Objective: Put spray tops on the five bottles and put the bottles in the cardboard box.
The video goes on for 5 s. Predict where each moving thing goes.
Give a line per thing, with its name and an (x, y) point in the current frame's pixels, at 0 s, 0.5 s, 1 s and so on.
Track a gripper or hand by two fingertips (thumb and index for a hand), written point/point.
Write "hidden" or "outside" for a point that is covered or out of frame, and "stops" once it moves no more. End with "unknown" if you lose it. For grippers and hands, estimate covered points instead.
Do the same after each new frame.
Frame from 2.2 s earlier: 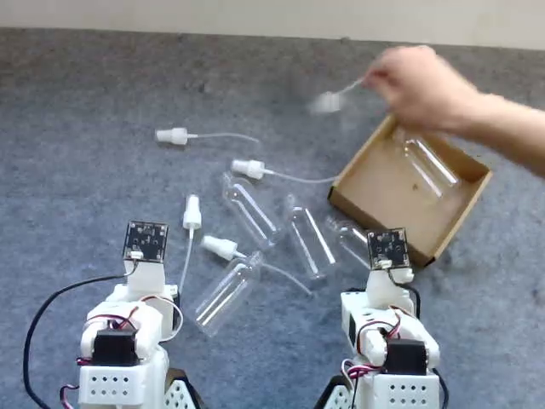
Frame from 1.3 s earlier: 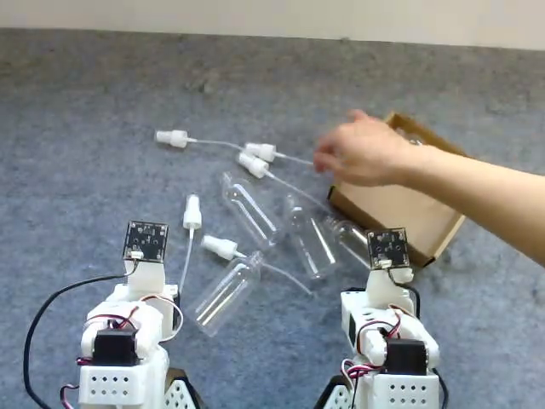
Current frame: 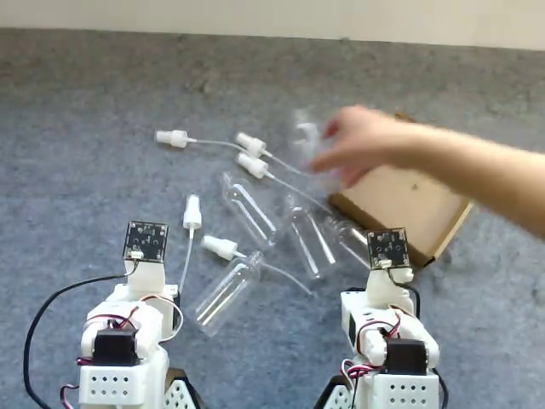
clear plastic bottle: (313, 152) (292, 161) (270, 170) (248, 179) stops
human hand: (311, 166)/(324, 135) (353, 197)/(359, 171) (395, 227)/(395, 208) (438, 258)/(430, 245) outside outside outside outside outside outside outside

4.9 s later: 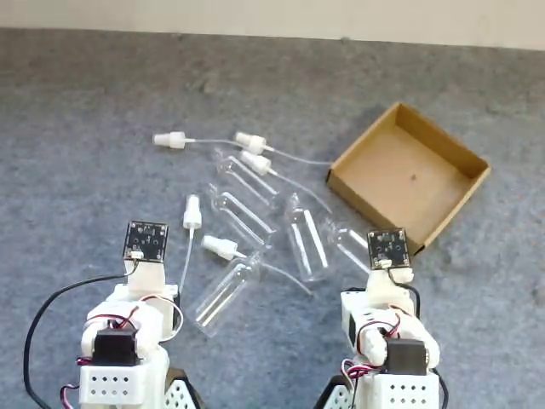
left gripper: (148, 278)/(158, 278) (148, 278)/(158, 278) (148, 275)/(158, 275) (148, 270)/(158, 270) (148, 267)/(158, 267) (148, 267)/(158, 267) (148, 267)/(158, 267) (150, 268)/(160, 268) (152, 268)/(162, 270) (150, 269)/(161, 271) (145, 271)/(156, 273)
right gripper: (364, 281)/(376, 280) (364, 281)/(376, 280) (368, 275)/(380, 274) (375, 264)/(387, 262) (377, 256)/(392, 251) (360, 255)/(384, 241) (344, 255)/(376, 230) (341, 260)/(375, 235) (337, 266)/(373, 240) (337, 263)/(363, 243) (346, 247)/(373, 228)

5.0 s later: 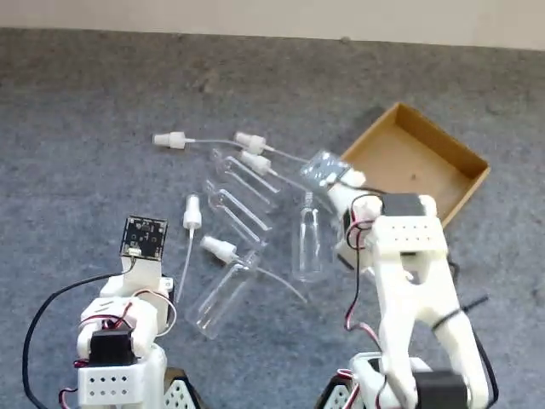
clear plastic bottle: hidden hidden (324, 196) (325, 194) (325, 194) (312, 215) (293, 189) (278, 191) (282, 199) (286, 207) (288, 210)
white spray top with tube: (190, 232) (190, 232) (190, 232) (190, 232) (190, 232) (181, 223) (161, 162) (193, 136) (226, 115) (259, 94) (275, 91)
left gripper: (145, 271)/(156, 273) (130, 260)/(150, 262) (160, 211)/(189, 218) (177, 209)/(204, 215) (181, 215)/(206, 219) (178, 201)/(194, 204) (152, 130)/(170, 132) (187, 118)/(213, 122) (211, 96)/(246, 100) (235, 75)/(279, 79) (250, 75)/(298, 77)
right gripper: (346, 247)/(373, 228) (318, 230)/(351, 213) (301, 196)/(342, 187) (300, 193)/(342, 185) (300, 193)/(342, 185) (288, 217)/(329, 205) (268, 189)/(309, 176) (250, 187)/(290, 165) (255, 194)/(295, 172) (260, 201)/(300, 179) (261, 204)/(302, 181)

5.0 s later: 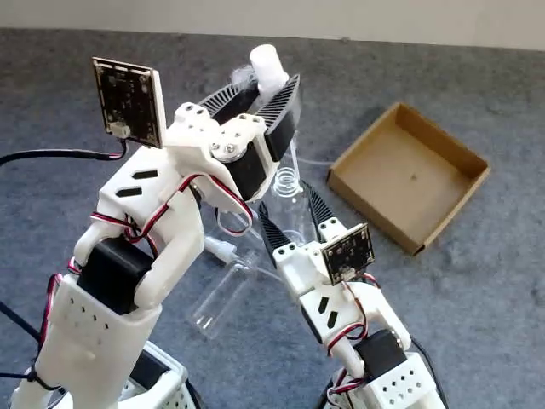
clear plastic bottle: (288, 210) (287, 211) (287, 213) (288, 213) (288, 215) (301, 210) (301, 213) (301, 213) (301, 213) (313, 189) (298, 191)
white spray top with tube: (275, 91) (273, 97) (271, 104) (276, 130) (284, 165) (301, 177) (301, 182) (301, 182) (301, 182) (314, 154) (298, 157)
left gripper: (250, 75)/(298, 77) (248, 80)/(296, 83) (247, 85)/(293, 88) (255, 113)/(295, 118) (268, 152)/(301, 157) (269, 193)/(314, 204) (272, 196)/(319, 214) (239, 211)/(285, 236) (229, 240)/(274, 260) (238, 251)/(284, 268) (240, 233)/(283, 256)
right gripper: (261, 204)/(302, 181) (261, 205)/(302, 183) (260, 207)/(301, 185) (260, 207)/(301, 185) (260, 207)/(301, 185) (274, 200)/(314, 183) (275, 201)/(316, 183) (275, 201)/(316, 183) (275, 201)/(316, 183) (281, 169)/(333, 153) (266, 174)/(317, 156)

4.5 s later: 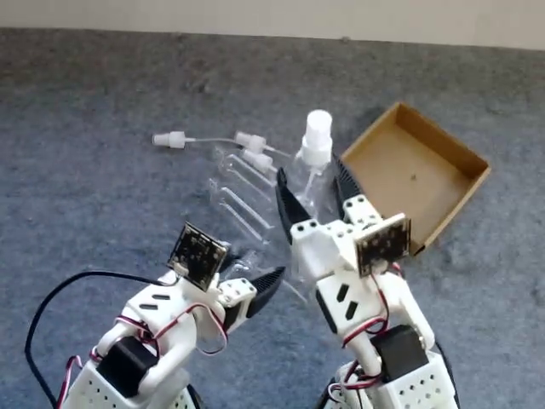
clear plastic bottle: (313, 189) (298, 191) (284, 193) (321, 180) (358, 168) (390, 153) (400, 132) (411, 111) (412, 117) (412, 124) (412, 127)
white spray top with tube: (314, 154) (298, 157) (282, 159) (323, 149) (363, 139) (398, 127) (411, 108) (423, 88) (423, 94) (423, 101) (422, 104)
left gripper: (238, 251)/(284, 268) (240, 233)/(283, 256) (243, 216)/(282, 245) (228, 210)/(260, 227) (214, 204)/(238, 208) (203, 198)/(221, 193) stops
right gripper: (281, 169)/(333, 153) (266, 174)/(317, 156) (251, 180)/(301, 158) (291, 163)/(340, 152) (331, 147)/(378, 145) (365, 130)/(411, 137) (379, 113)/(419, 120) (393, 96)/(428, 104) (393, 103)/(429, 110) (394, 109)/(429, 116) (394, 112)/(429, 119)

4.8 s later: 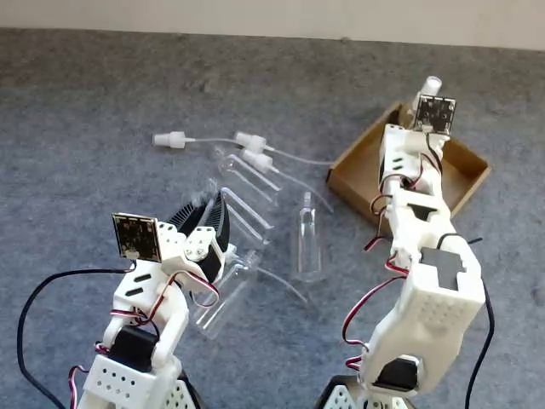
white spray top with tube: (422, 105) (423, 102) (423, 99) (423, 95) (424, 97) (424, 109) (424, 110) (425, 104) (425, 92) (419, 95) (423, 104)
right gripper: (394, 112)/(429, 120) (394, 110)/(429, 118) (394, 108)/(429, 116) (394, 106)/(429, 113) (394, 109)/(428, 116) (394, 121)/(430, 128) (395, 123)/(431, 130) (395, 118)/(431, 125) (396, 112)/(431, 118) (392, 115)/(428, 120) (386, 131)/(429, 134)

